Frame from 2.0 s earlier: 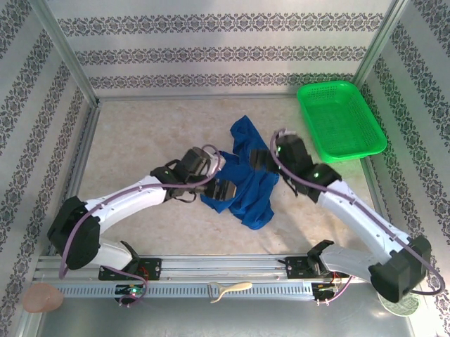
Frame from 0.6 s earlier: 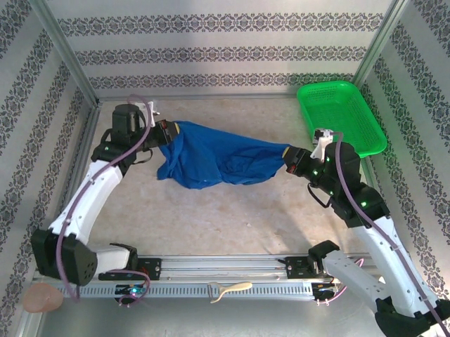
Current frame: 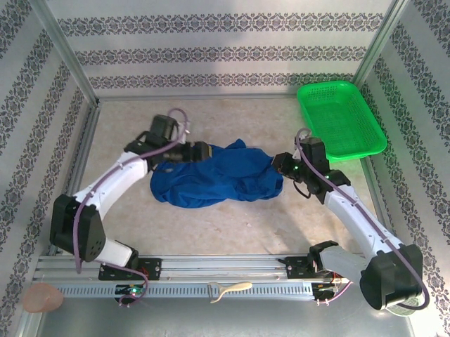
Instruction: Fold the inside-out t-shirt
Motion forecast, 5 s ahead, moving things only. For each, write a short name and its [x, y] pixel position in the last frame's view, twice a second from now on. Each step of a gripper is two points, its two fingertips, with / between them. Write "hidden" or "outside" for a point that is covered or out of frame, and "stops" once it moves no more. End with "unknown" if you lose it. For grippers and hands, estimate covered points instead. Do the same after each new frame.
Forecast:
robot's left gripper: [193, 154]/[208, 152] [215, 182]/[232, 184] [211, 183]/[228, 184] [197, 179]/[214, 179] [195, 165]/[212, 165] [219, 166]/[237, 174] [227, 153]/[246, 161] [241, 165]/[242, 165] [234, 155]/[234, 155] [220, 161]/[221, 161] [221, 157]/[221, 157]
robot's right gripper: [275, 161]/[277, 162] [259, 178]/[278, 181] [248, 181]/[260, 180] [254, 153]/[255, 153] [249, 147]/[250, 147] [250, 149]/[250, 149] [252, 152]/[252, 152] [265, 149]/[266, 149] [265, 151]/[281, 159] [234, 165]/[255, 166] [232, 156]/[246, 157]

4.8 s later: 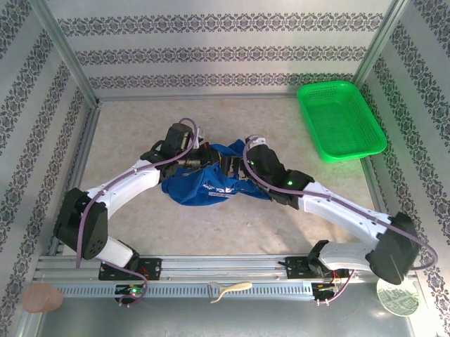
blue t-shirt: [217, 176] [217, 175] [217, 173] [216, 174] [213, 176] [214, 177] [217, 176] [217, 176] [218, 174] [221, 169] [220, 164]
robot's left gripper: [220, 158]/[220, 158] [214, 153]/[216, 152] [217, 165]/[224, 159] [211, 157]/[220, 152] [191, 164]/[206, 157] [203, 167]/[210, 160] [197, 141]/[203, 139] [226, 150]/[236, 152] [237, 154]/[240, 154] [229, 95]/[229, 95] [229, 93]/[229, 93]
robot's right gripper: [226, 159]/[249, 159] [240, 153]/[240, 153] [230, 144]/[231, 144] [242, 141]/[242, 141] [241, 142]/[241, 142] [244, 132]/[244, 132] [261, 139]/[261, 139] [249, 136]/[249, 136] [247, 137]/[247, 137] [265, 137]/[269, 142] [257, 151]/[265, 155]

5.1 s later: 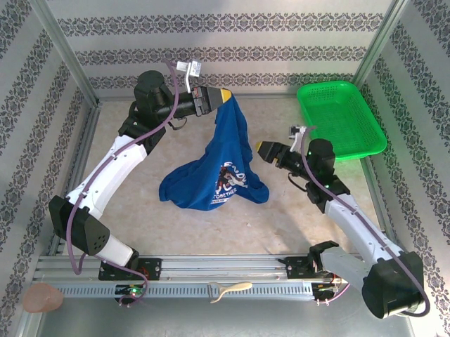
blue t-shirt: [219, 163] [219, 164] [219, 160] [222, 79] [230, 78] [217, 128] [209, 42] [226, 131] stops
robot's left gripper: [229, 94]/[229, 94] [229, 96]/[229, 96] [217, 89]/[217, 89] outside outside [133, 27]/[133, 27] [103, 13]/[103, 13] [150, 148]/[155, 141] [187, 155]/[201, 158] [212, 150]/[224, 154] [213, 117]/[214, 117]
robot's right gripper: [257, 144]/[265, 147] [247, 157]/[256, 161] [241, 137]/[241, 137] [291, 18]/[292, 18] [294, 27]/[294, 27] [266, 34]/[266, 34] [279, 23]/[280, 23] [236, 155]/[236, 155] [227, 141]/[227, 141] [222, 139]/[222, 139] [247, 137]/[262, 134]

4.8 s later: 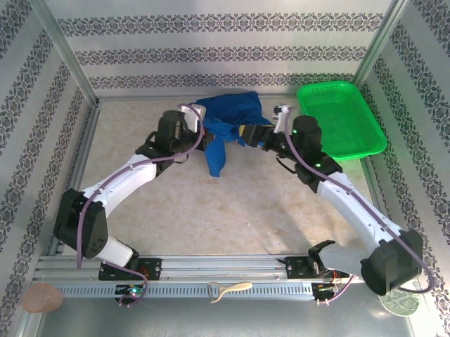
blue t-shirt: [227, 125] [220, 142] [216, 130] [227, 69] [223, 89] [209, 122] [211, 120] [219, 110] [226, 100] [183, 79] [174, 100]
robot's left gripper: [214, 130]/[214, 130] [213, 115]/[213, 116] [194, 101]/[195, 101] [148, 17]/[149, 17] [134, 19]/[135, 19] [155, 22]/[155, 21] [146, 8]/[147, 7] [156, 63]/[156, 63] [149, 36]/[149, 36] outside [173, 97]/[173, 97]
robot's right gripper: [240, 128]/[252, 129] [240, 147]/[256, 140] [237, 146]/[237, 146] [294, 46]/[295, 46] [300, 59]/[300, 58] [268, 65]/[269, 65] [296, 54]/[297, 54] [293, 82]/[294, 82] [296, 61]/[297, 61] [221, 44]/[222, 44] [226, 80]/[230, 81]

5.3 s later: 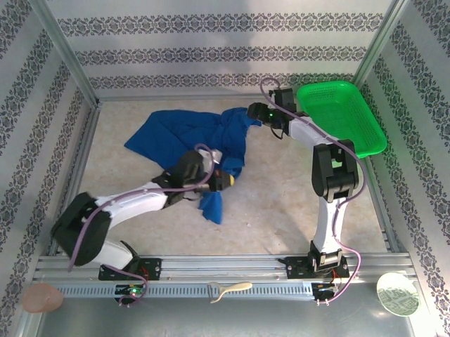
blue t-shirt: [200, 149] [200, 151] [200, 151] [202, 153] [205, 154] [205, 154] [212, 156] [219, 157] [228, 161] [233, 164] [233, 164]
robot's left gripper: [232, 179]/[232, 179] [249, 170]/[264, 174] [245, 167]/[262, 169] [229, 169]/[250, 185] [155, 138]/[177, 135] [164, 154]/[184, 149] [170, 176]/[188, 168] [167, 157]/[187, 149] [173, 185]/[192, 177] [149, 180]/[169, 170] [154, 193]/[167, 186]
robot's right gripper: [250, 111]/[263, 117] [273, 108]/[289, 114] [270, 174]/[285, 180] [290, 175]/[305, 184] [251, 193]/[267, 198] [268, 185]/[269, 185] [253, 168]/[269, 171] [251, 183]/[253, 183] [295, 168]/[295, 169] [289, 148]/[311, 156] [270, 192]/[282, 198]

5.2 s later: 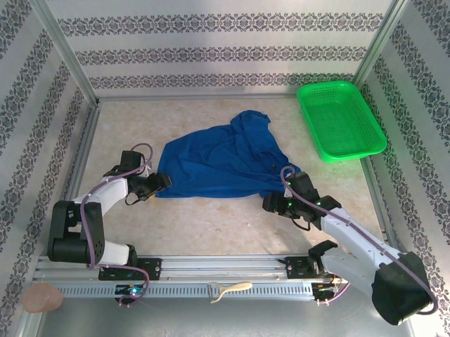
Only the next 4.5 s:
blue t-shirt: [233, 164] [233, 164] [233, 163] [232, 162] [232, 161] [238, 149] [235, 148] [233, 149] [235, 153] [236, 156]
robot's left gripper: [156, 191]/[168, 185] [157, 190]/[169, 183] [157, 190]/[169, 183] [158, 190]/[169, 183] [164, 185]/[165, 185] [152, 125]/[152, 125] [140, 115]/[140, 115] [155, 135]/[155, 135] [165, 139]/[172, 131] [160, 157]/[168, 151]
robot's right gripper: [265, 203]/[277, 207] [267, 209]/[277, 211] [267, 198]/[277, 199] [269, 199]/[270, 199] [283, 176]/[283, 176] [303, 156]/[303, 156] [314, 152]/[314, 152] [308, 165]/[309, 165] stops

